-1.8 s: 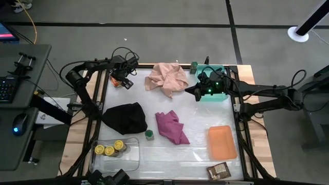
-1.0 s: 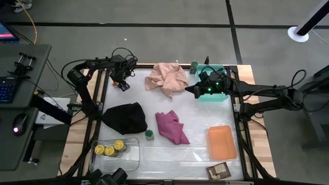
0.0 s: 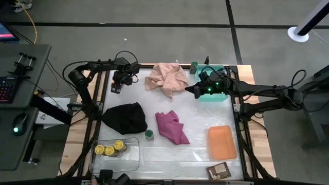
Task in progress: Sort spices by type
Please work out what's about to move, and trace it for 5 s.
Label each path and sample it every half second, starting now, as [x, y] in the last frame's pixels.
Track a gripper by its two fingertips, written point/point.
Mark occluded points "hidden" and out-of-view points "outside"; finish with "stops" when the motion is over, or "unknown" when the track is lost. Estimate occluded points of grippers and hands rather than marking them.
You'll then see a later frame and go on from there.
orange spice packet: [118, 79] [118, 79] [118, 79] [118, 79] hidden hidden [154, 111] [164, 152] stops
robot's left gripper: [115, 81]/[113, 87] [116, 79]/[115, 84] [116, 79]/[115, 84] [116, 77]/[115, 83] [116, 84]/[116, 84] [127, 83]/[127, 83] [156, 106]/[156, 106] [187, 131]/[187, 131] [169, 140]/[169, 140] [161, 151]/[161, 151] [152, 156]/[152, 156]
robot's right gripper: [185, 89]/[185, 89] [186, 90]/[186, 90] [186, 90]/[186, 90] [186, 90]/[186, 90] [186, 90]/[186, 90] [191, 83]/[191, 83] [198, 101]/[198, 101] [204, 111]/[204, 111] [193, 127]/[193, 127] [186, 140]/[186, 140] [179, 155]/[178, 154]

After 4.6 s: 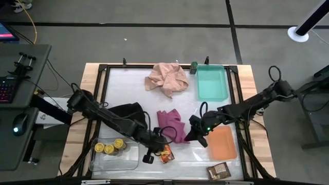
orange spice packet: [164, 152] [164, 152] [164, 152] [165, 152] [172, 154] [213, 133] [219, 136] [218, 138] [220, 142] [221, 145] [221, 145]
robot's left gripper: [163, 151]/[163, 151] [151, 159]/[151, 159] [155, 159]/[155, 159] [162, 159]/[162, 159] [158, 154]/[158, 154] [161, 138]/[161, 138] stops
robot's right gripper: [185, 141]/[185, 141] [176, 158]/[176, 156] [172, 161]/[174, 155] [168, 158]/[171, 153] [176, 156]/[176, 156] [217, 138]/[217, 137] [224, 146]/[224, 146] [219, 144]/[219, 143] [220, 146]/[224, 142] [214, 176]/[213, 172] [208, 172]/[206, 168]

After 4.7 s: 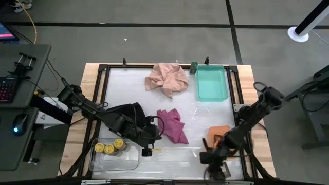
orange spice packet: [221, 145] [221, 145] [221, 145] [221, 145] [221, 145] [221, 145] [221, 145] [218, 143] [211, 143] [209, 144] [208, 144]
brown spice packet: [218, 172] [218, 172] [218, 172] hidden hidden hidden [218, 172] hidden hidden hidden [224, 134]
orange plastic tray: [222, 143] [222, 143] [222, 143] [222, 143] [222, 143] [222, 143] [222, 143] [218, 141] [212, 140] stops
robot's left gripper: [161, 138]/[161, 138] [161, 138]/[161, 138] [161, 138]/[161, 138] [161, 138]/[161, 138] [161, 138]/[161, 138] [161, 138]/[161, 138] [161, 138]/[161, 138] [161, 138]/[161, 138] [161, 138]/[161, 138] [161, 137]/[161, 137] [175, 132]/[175, 132]
robot's right gripper: [210, 177]/[209, 172] [211, 172]/[208, 168] [210, 171]/[206, 166] [210, 170]/[207, 166] [206, 167]/[204, 164] outside/[221, 183] [215, 183]/[214, 172] [213, 179]/[210, 169] [212, 177]/[210, 168] [205, 172]/[205, 171] [218, 125]/[219, 125]

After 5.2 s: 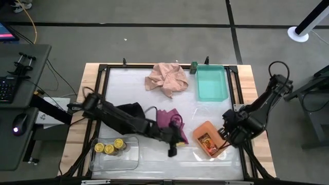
orange spice packet: [208, 144] [206, 145] [199, 146] [200, 147] [202, 147] [203, 147] [203, 147] [203, 147] [203, 146] [203, 146] hidden
brown spice packet: [224, 134] [222, 138] [222, 141] [223, 141] [223, 140] [223, 139] [221, 139] [219, 138] [222, 139] [211, 140] [203, 138]
orange plastic tray: [210, 139] [209, 141] [205, 143] [205, 145] [207, 144] stops
robot's left gripper: [186, 141]/[186, 141] [193, 143]/[193, 143] [197, 133]/[197, 133] [188, 147]/[188, 147] [194, 153]/[194, 153] [191, 151]/[191, 151] [191, 154]/[191, 154] [195, 154]/[195, 154] [188, 147]/[188, 147] [172, 117]/[172, 117] [160, 112]/[160, 112]
robot's right gripper: [226, 125]/[227, 125] [224, 135]/[224, 135] [222, 141]/[223, 141] [224, 141]/[225, 141] [223, 138]/[224, 138] [227, 136]/[227, 136] [223, 137]/[224, 137] [220, 134]/[220, 133] [231, 131]/[231, 131] [208, 139]/[209, 139] [200, 137]/[201, 137]

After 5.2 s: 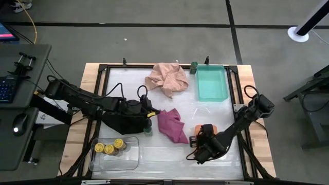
green-lidded spice jar: [148, 131] [148, 131] [148, 131] [148, 131] [148, 131] [148, 131] [148, 131] hidden hidden [154, 138] hidden
robot's left gripper: [160, 112]/[160, 112] [160, 112]/[160, 112] [160, 112]/[160, 112] [160, 112]/[160, 112] [160, 112]/[160, 112] [152, 114]/[151, 119] [152, 121]/[150, 132] [151, 126]/[151, 137] [148, 123]/[148, 134] [149, 124]/[148, 135] [158, 130]/[151, 139]
robot's right gripper: [201, 138]/[205, 137] [205, 139]/[212, 137] [204, 135]/[204, 135] [201, 133]/[201, 133] [202, 129]/[202, 129] [203, 122]/[205, 120] [208, 114]/[214, 109] [206, 112]/[210, 106] [205, 109]/[209, 103] stops

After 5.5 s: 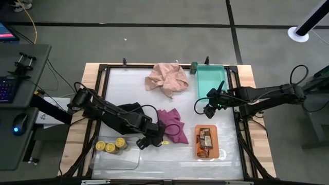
clear plastic tray: [115, 153] [116, 151] [117, 149] [117, 149] [115, 151] [115, 151] [126, 146] [130, 145] [131, 146] [129, 149] [127, 150]
yellow-lidded spice jar: [102, 146] [103, 144] [104, 142] [105, 140] [104, 141] [104, 141] [117, 136] [121, 135] stops
yellow-lidded spice jar: [112, 149] [113, 146] [114, 144] [114, 144] [113, 145] [113, 145] [126, 138] [130, 137] [132, 138] [131, 140] [131, 141]
yellow-lidded spice jar: [121, 143] [122, 142] [123, 140] [123, 140] [122, 142] [122, 142] [135, 139] [141, 139] [143, 140] [142, 143] [142, 145]
green-lidded spice jar: hidden hidden hidden [153, 140] [152, 140] [152, 140] hidden hidden [161, 128] stops
magenta cloth: [172, 126] [172, 126] [172, 126] [172, 126] [172, 126] [172, 126] [176, 123] [178, 121] stops
robot's left gripper: [161, 136]/[153, 143] [162, 133]/[155, 140] [172, 124]/[166, 132] [163, 124]/[157, 132] [156, 122]/[150, 130] [161, 134]/[152, 141] [168, 127]/[161, 134] [171, 121]/[164, 129] [171, 110]/[167, 118] [161, 121]/[157, 129] [167, 118]/[165, 126]

